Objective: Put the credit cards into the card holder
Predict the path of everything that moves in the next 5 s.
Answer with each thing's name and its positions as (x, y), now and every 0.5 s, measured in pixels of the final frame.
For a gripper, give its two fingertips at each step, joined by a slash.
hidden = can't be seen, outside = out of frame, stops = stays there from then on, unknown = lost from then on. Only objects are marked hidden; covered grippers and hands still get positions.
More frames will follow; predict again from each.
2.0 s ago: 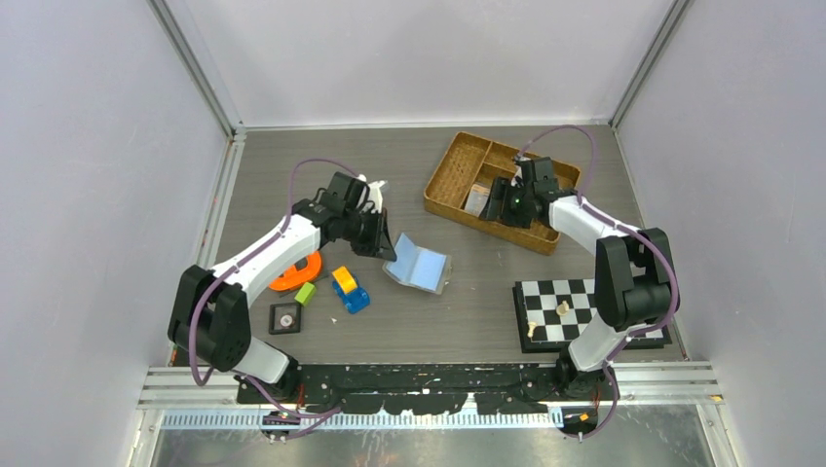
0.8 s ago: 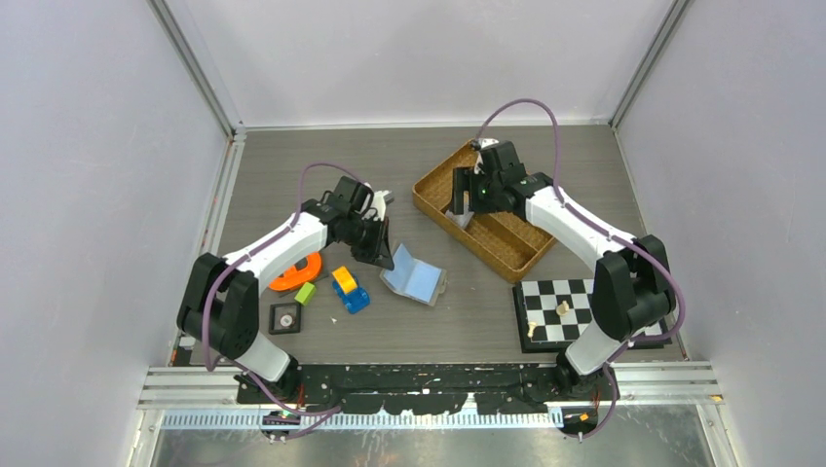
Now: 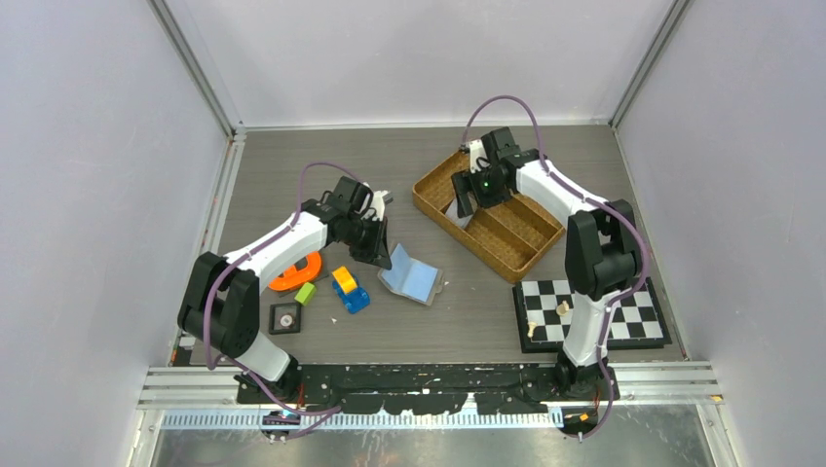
blue card holder: (412, 277) (412, 277) (413, 280) (415, 282) (416, 283) (417, 284) (417, 284) (416, 285) (413, 294) stops
white credit card: (461, 213) (461, 213) (461, 211) (461, 210) (463, 210) (464, 209) (464, 207) (463, 201) (454, 189) (435, 249) (426, 280)
robot's left gripper: (389, 266)/(390, 266) (390, 266)/(390, 266) (391, 269)/(392, 269) (392, 270)/(393, 270) (394, 271)/(394, 271) (395, 272)/(395, 272) (395, 272)/(396, 272) (395, 274)/(396, 274) (391, 290)/(392, 290) (391, 293)/(393, 292) (373, 287)/(391, 287)
robot's right gripper: (460, 216)/(485, 206) (463, 214)/(488, 204) (465, 210)/(489, 200) (467, 209)/(483, 202) (467, 209)/(485, 200) (470, 207)/(481, 201) (474, 199)/(474, 199) (463, 197)/(463, 197) (466, 182)/(467, 182) (445, 248)/(445, 248) (435, 270)/(435, 270)

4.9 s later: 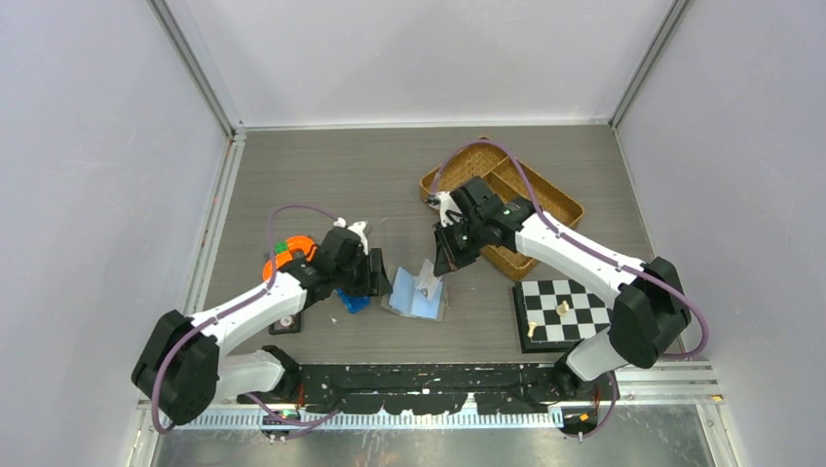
white credit card: (427, 280) (417, 277) (419, 287) (421, 297) (421, 294) (422, 289) (419, 272) (419, 268) (422, 268) (422, 276) (422, 288)
robot's left gripper: (374, 290)/(391, 289) (396, 276)/(412, 279) (403, 281)/(417, 284) (402, 280)/(417, 288) (415, 292)/(419, 295) (419, 292)/(419, 293) (412, 263)/(413, 263) (411, 260)/(411, 261) (388, 268)/(408, 269) (377, 288)/(402, 289) (386, 295)/(393, 295)
robot's right gripper: (438, 272)/(438, 272) (424, 271)/(424, 271) (427, 276)/(427, 275) (429, 285)/(429, 285) (430, 289)/(430, 289) (424, 286)/(433, 278) (427, 275)/(439, 267) (421, 265)/(424, 265) (429, 269)/(429, 269) (429, 278)/(430, 278) (428, 287)/(428, 288)

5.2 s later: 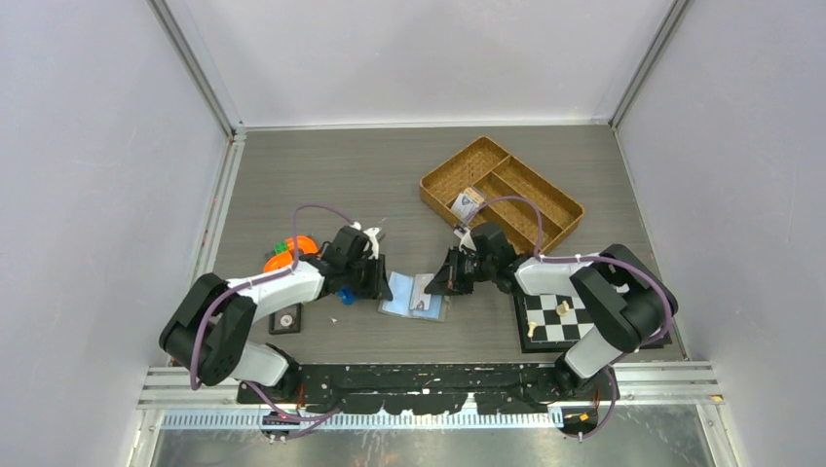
robot's right gripper: (426, 291)/(427, 291) (425, 295)/(425, 295) (425, 296)/(425, 296) (421, 295)/(421, 295) (417, 295)/(417, 296) (417, 293)/(418, 294) (416, 288)/(428, 292) (413, 290)/(426, 293) (409, 288)/(423, 292) (404, 284)/(417, 288) (409, 264)/(430, 267)

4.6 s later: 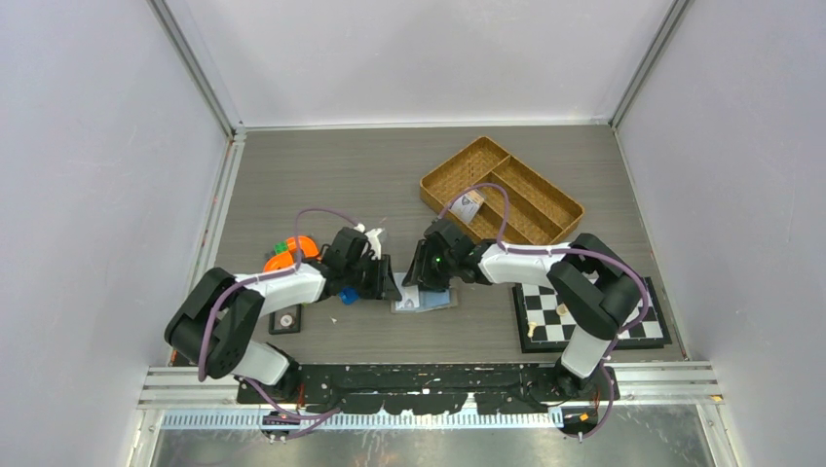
white credit card: (467, 204) hidden (467, 206) (467, 206) (469, 206) (474, 204) (477, 201) (479, 199) (465, 215) (439, 249) (416, 281)
robot's left gripper: (394, 297)/(401, 297) (375, 285)/(400, 288) (363, 235)/(390, 237) (354, 243)/(382, 245) (354, 243)/(382, 246) (356, 244)/(383, 246) (357, 245)/(384, 248) (358, 245)/(385, 248) (361, 247)/(386, 251) (387, 250)/(403, 263) (409, 269)/(413, 276)
robot's right gripper: (404, 283)/(418, 287) (418, 238)/(443, 240) (456, 212)/(488, 204) (461, 207)/(488, 194) (466, 207)/(490, 196) (472, 202)/(494, 192) (478, 194)/(495, 187) (482, 191)/(482, 191) (474, 179)/(474, 178) (441, 229)/(441, 229) (422, 266)/(422, 265)

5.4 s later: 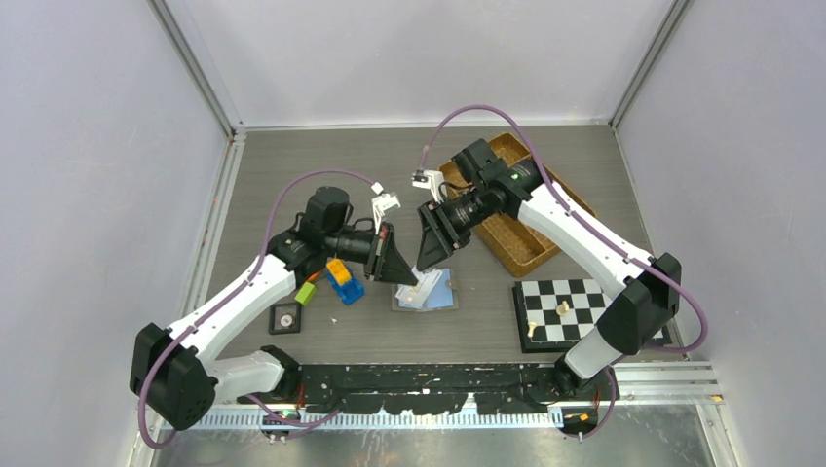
robot's right gripper: (419, 267)/(428, 260) (438, 278)/(463, 276) (441, 294)/(460, 296) (440, 294)/(454, 296) (441, 293)/(452, 295) (440, 297)/(442, 297) stops

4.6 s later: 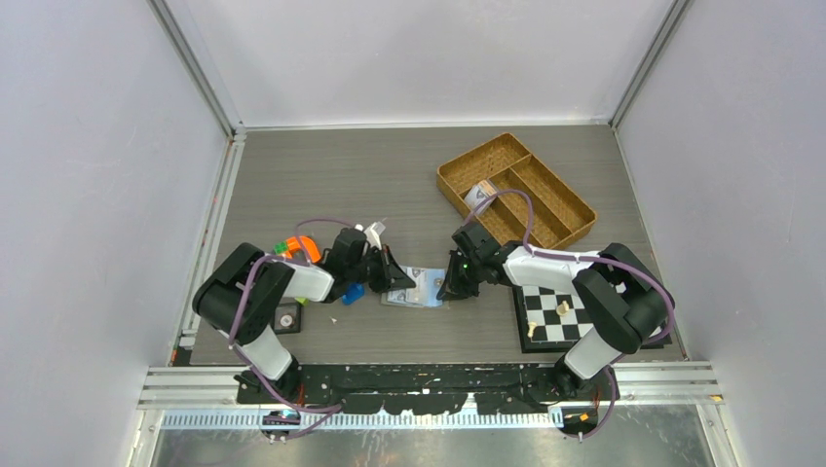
robot's left gripper: (414, 284)/(414, 284) (418, 285)/(419, 285) (416, 285)/(420, 284) (405, 287)/(418, 285) (407, 287)/(417, 286) (409, 287)/(417, 286) (415, 290)/(422, 289) (419, 290)/(426, 291) (419, 291)/(430, 293) (396, 279)/(416, 282) (382, 287)/(400, 289)

